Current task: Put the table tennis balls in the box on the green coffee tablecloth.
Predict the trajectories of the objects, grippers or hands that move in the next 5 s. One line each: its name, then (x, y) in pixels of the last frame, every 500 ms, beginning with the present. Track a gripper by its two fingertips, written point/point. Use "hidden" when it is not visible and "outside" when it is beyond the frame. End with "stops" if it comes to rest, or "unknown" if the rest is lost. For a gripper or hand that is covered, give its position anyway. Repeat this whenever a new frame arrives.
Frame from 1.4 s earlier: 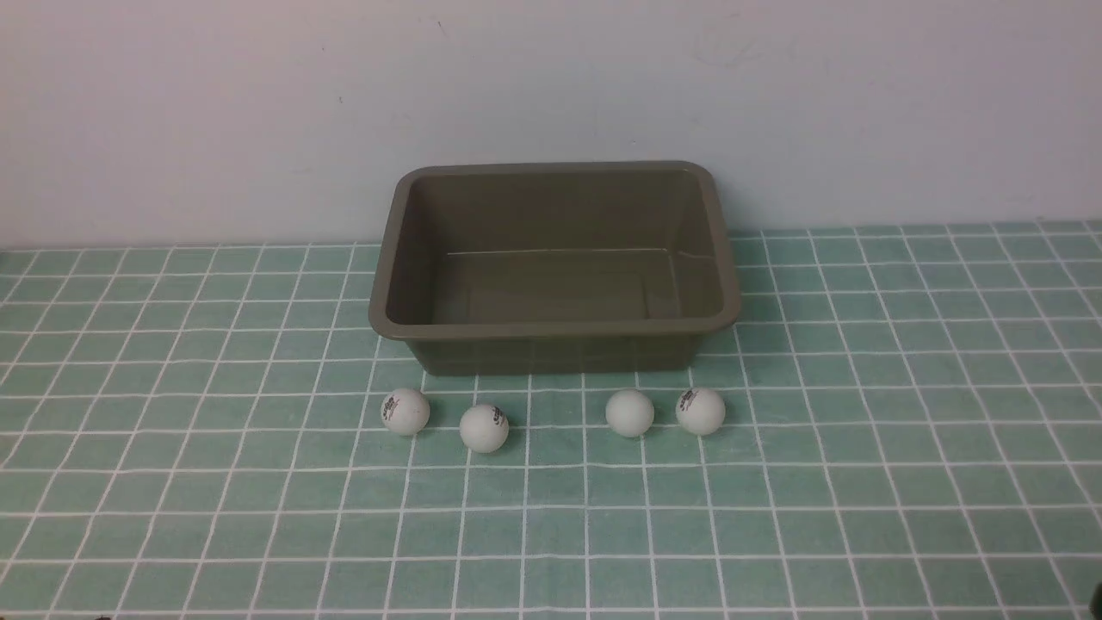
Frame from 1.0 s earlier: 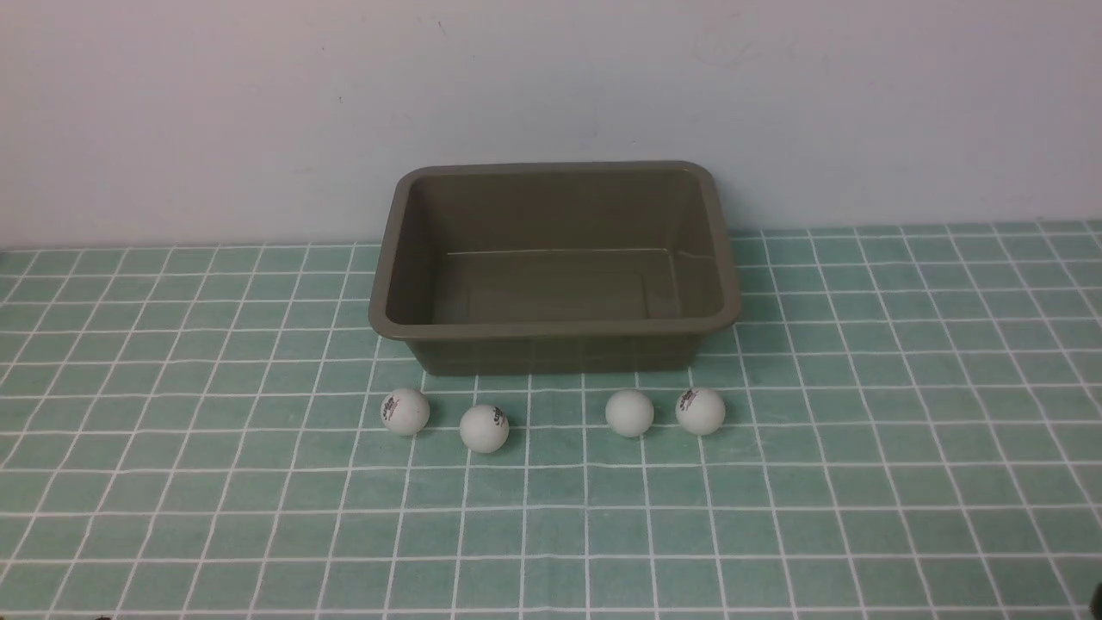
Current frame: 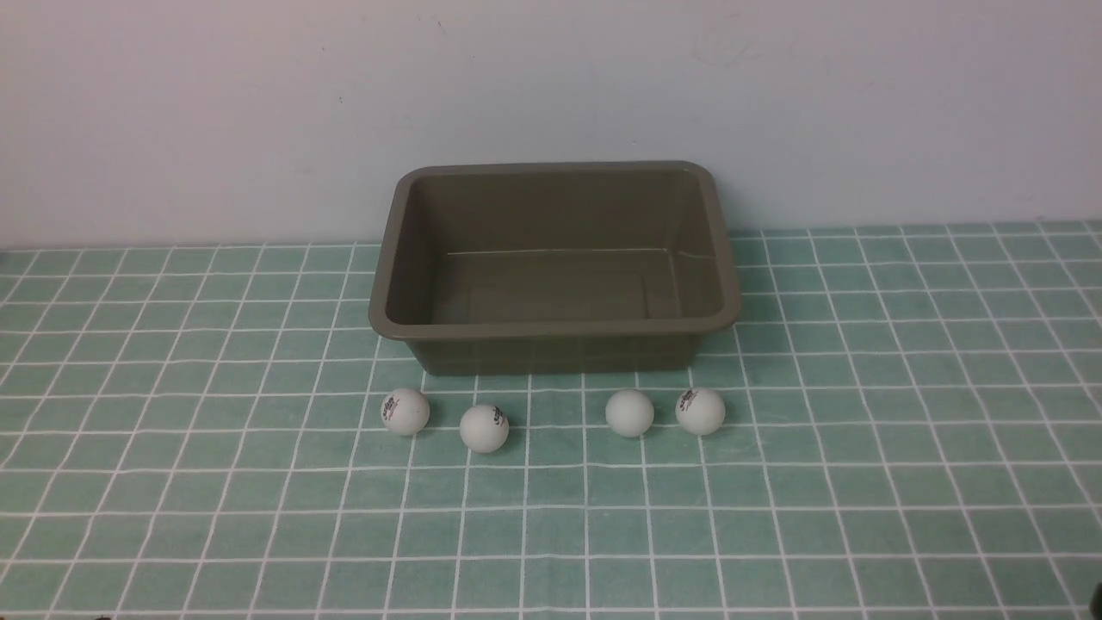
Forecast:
robot's left gripper: outside outside outside outside outside (19, 604)/(99, 597) (30, 576)/(82, 553) (35, 574)/(83, 550) outside/(34, 496) outside/(91, 471) (1, 454)/(117, 505)

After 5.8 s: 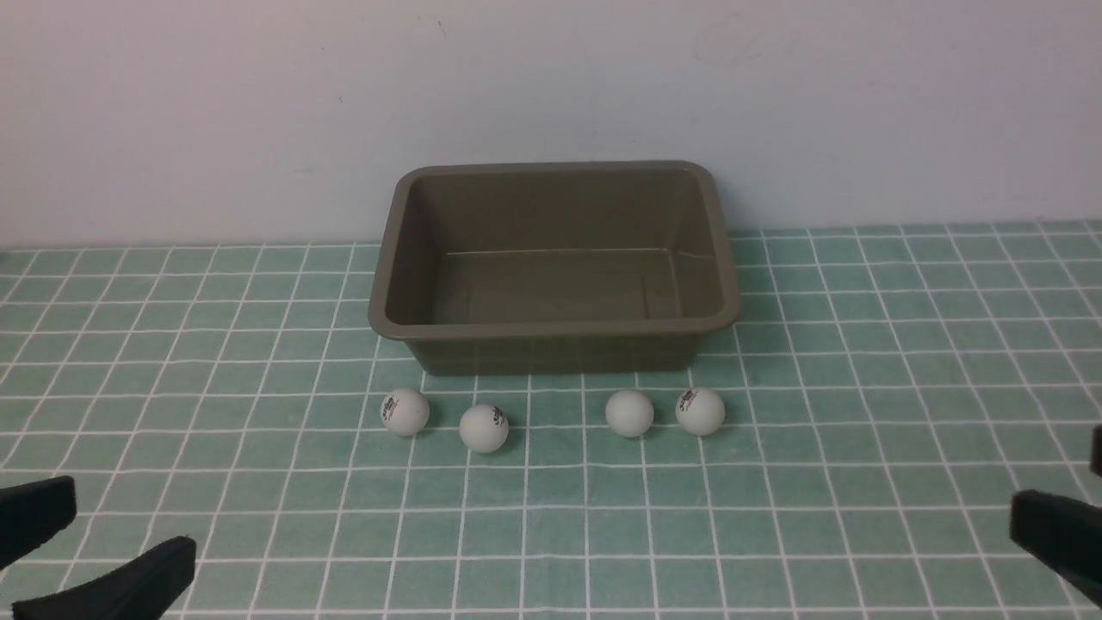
white table tennis ball: (701, 410) (701, 410) (701, 410) (701, 410) (701, 410) (701, 410) hidden hidden (715, 379) (753, 348) (784, 299)
robot's left gripper: (83, 493)/(180, 542) (80, 475)/(179, 520) stops
robot's right gripper: (954, 376)/(1008, 332) (869, 357)/(912, 324) (819, 368)/(861, 344) (713, 395)/(756, 368) (688, 404)/(729, 384) (680, 419)/(720, 399) (686, 415)/(714, 401) (696, 411)/(723, 393) (730, 365)/(757, 342) (775, 330)/(804, 304) (783, 295)/(814, 268)

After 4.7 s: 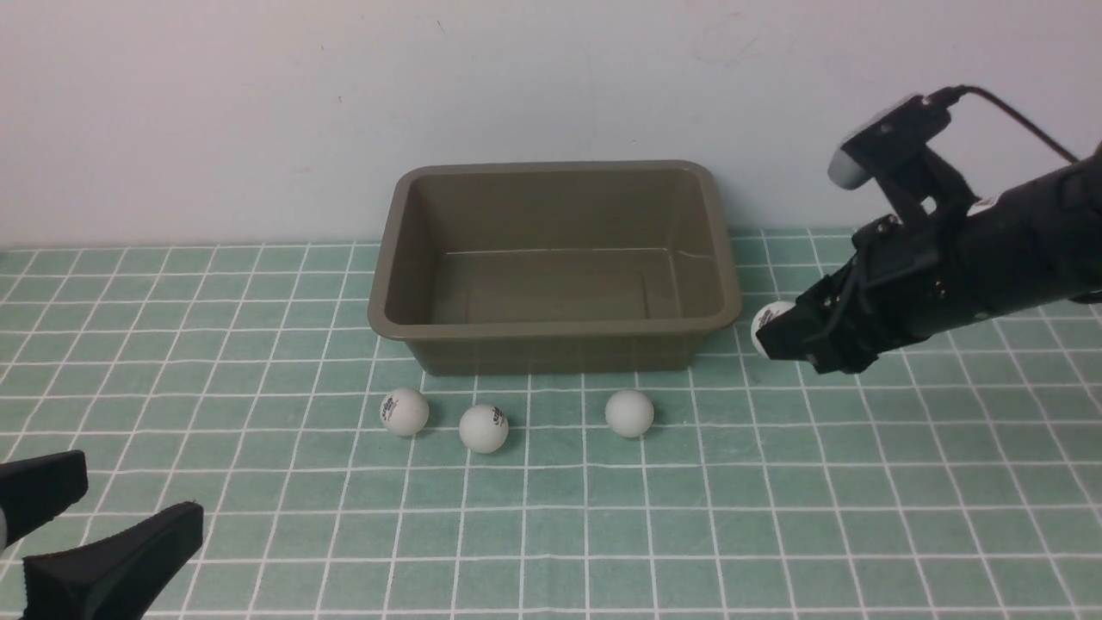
white table tennis ball: (778, 327) (789, 281) (726, 241) (683, 240) (666, 232) (662, 245) stops
robot's right gripper: (784, 315)/(814, 287) (768, 271)/(800, 245) (704, 236)/(732, 216) (664, 241)/(688, 225) (653, 226)/(683, 206) (659, 175)/(696, 147) (703, 84)/(746, 47) (782, 90)/(833, 54) (863, 172)/(921, 144) (750, 340)/(795, 317) (669, 331)/(711, 307)

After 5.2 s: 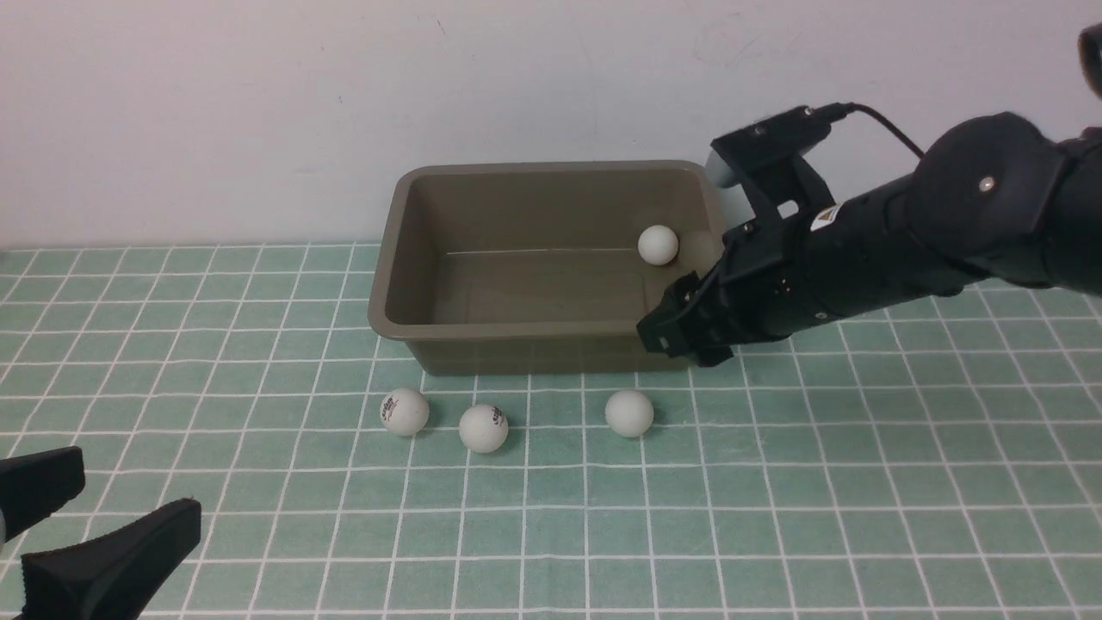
white table tennis ball: (630, 412) (630, 412) (630, 412) hidden (630, 412) hidden (653, 420) (655, 393) (659, 357) (662, 320) (660, 289)
robot's left gripper: (83, 474)/(182, 521) (84, 475)/(182, 522) (85, 476)/(183, 523) (89, 482)/(186, 529) (94, 490)/(190, 539) (94, 490)/(190, 539) (94, 490)/(190, 539) (95, 490)/(191, 538) (103, 493)/(198, 541) stops
robot's right gripper: (654, 332)/(695, 309) (687, 385)/(730, 362) (632, 420)/(675, 392) (607, 420)/(656, 393) (605, 436)/(656, 410) (610, 422)/(646, 408) (611, 415)/(648, 400) (650, 351)/(691, 328) (647, 259)/(685, 244) (654, 267)/(703, 250) (694, 124)/(756, 98)

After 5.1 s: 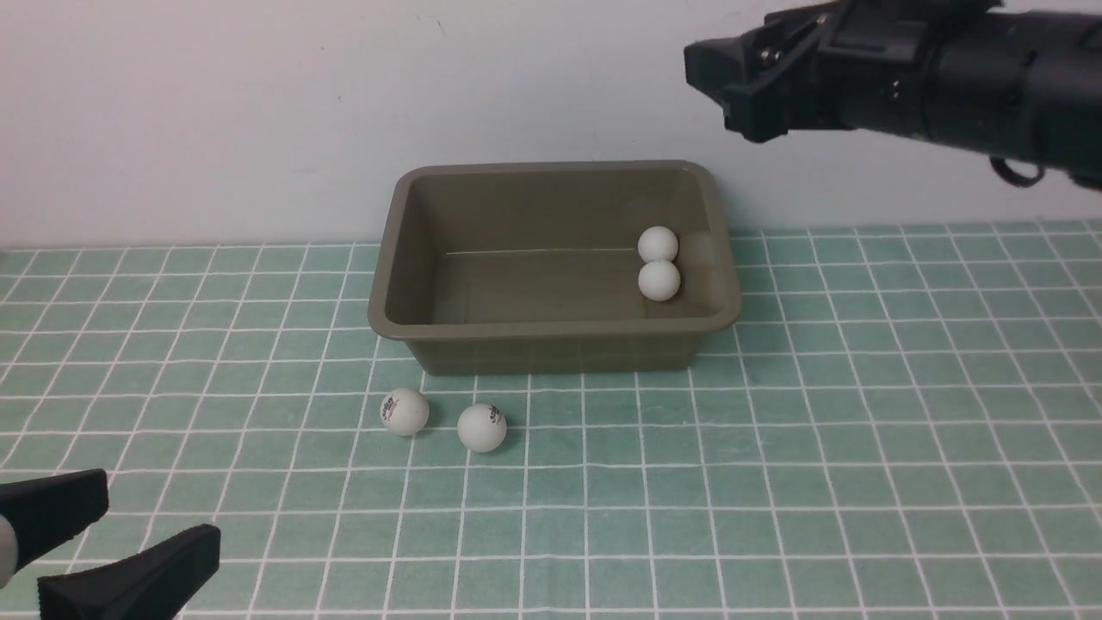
white table tennis ball: (405, 412) (405, 412) (405, 412) (405, 412) (405, 412) (405, 412) (405, 412) (403, 412) (401, 414) (398, 411) (415, 356)
robot's left gripper: (106, 498)/(200, 547) (106, 498)/(200, 547) (114, 495)/(207, 544) (250, 428)/(314, 458) (251, 326)/(308, 346) (302, 368)/(353, 382) (369, 379)/(416, 397) (372, 373)/(419, 395) (381, 393)/(426, 411) (378, 422)/(404, 437) (419, 302)/(444, 318)
robot's right gripper: (696, 65)/(760, 38) (709, 314)/(751, 281) (1044, 314)/outside outside (1080, 286)/outside (1074, 280)/outside (1072, 281)/outside (1072, 281)/outside (1072, 281)/outside (1067, 271)/outside (1067, 270)/outside

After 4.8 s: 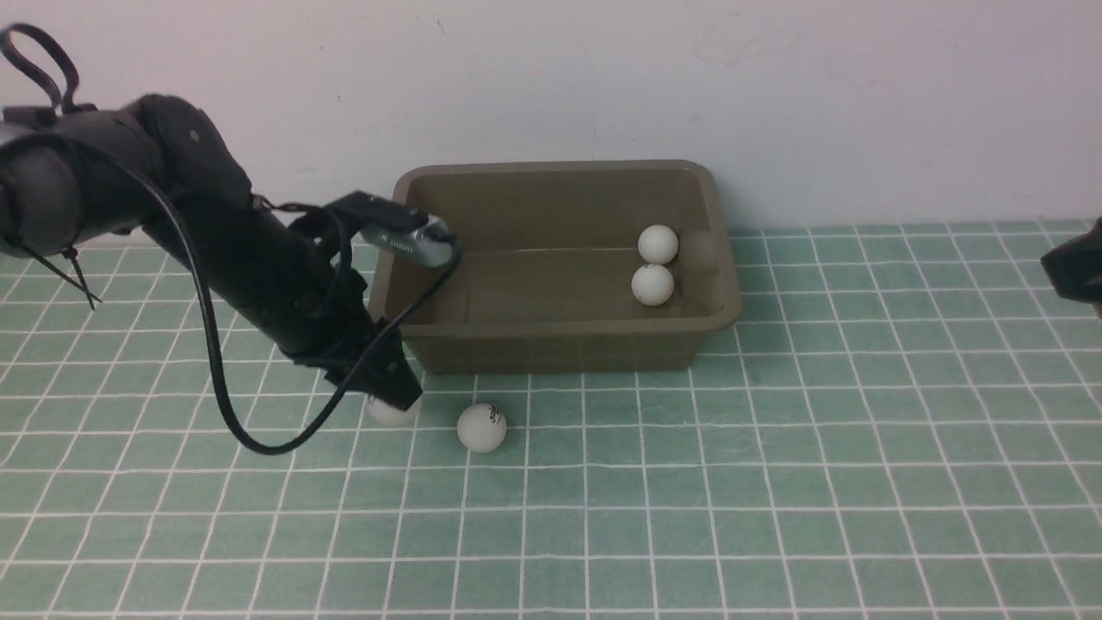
white table tennis ball: (393, 398) (449, 293) (463, 322) (493, 290) (528, 261) (580, 271) (615, 288) stops
robot's left gripper: (383, 383)/(408, 399) (439, 277)/(462, 295) (429, 272)/(465, 297) (350, 327)/(370, 332) (407, 276)/(425, 284) (447, 374)/(467, 387) (452, 393)/(501, 418) (458, 378)/(511, 394) (463, 394)/(516, 404) (472, 429)/(510, 435) (499, 399)/(536, 413)
robot's right gripper: (1066, 269)/outside (1068, 285)/outside (1051, 295)/outside (1036, 262)/outside (1033, 259)/outside (1033, 259)/outside (1033, 259)/outside (1034, 260)/outside (1034, 257)/outside (1033, 255)/outside (1028, 241)/outside

